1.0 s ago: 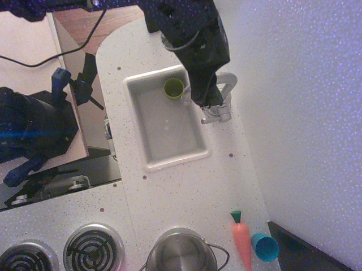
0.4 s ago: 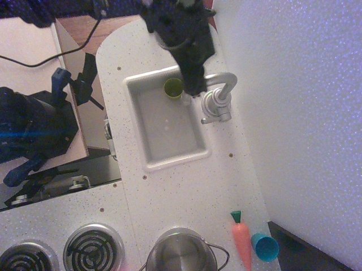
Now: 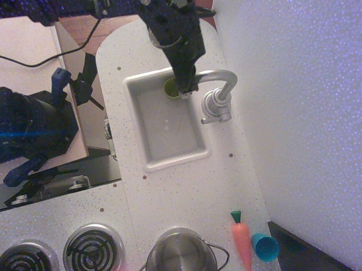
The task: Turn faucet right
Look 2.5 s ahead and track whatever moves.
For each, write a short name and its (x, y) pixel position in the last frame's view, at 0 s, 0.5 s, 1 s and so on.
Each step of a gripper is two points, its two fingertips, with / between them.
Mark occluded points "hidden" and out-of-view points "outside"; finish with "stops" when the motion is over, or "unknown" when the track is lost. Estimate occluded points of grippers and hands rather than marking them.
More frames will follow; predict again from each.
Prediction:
silver faucet: (211, 90) (218, 94) (236, 99) stops
black robot gripper: (183, 94)/(193, 92) (205, 111)/(216, 107) (269, 131)/(280, 121) (255, 120)/(265, 110) outside outside

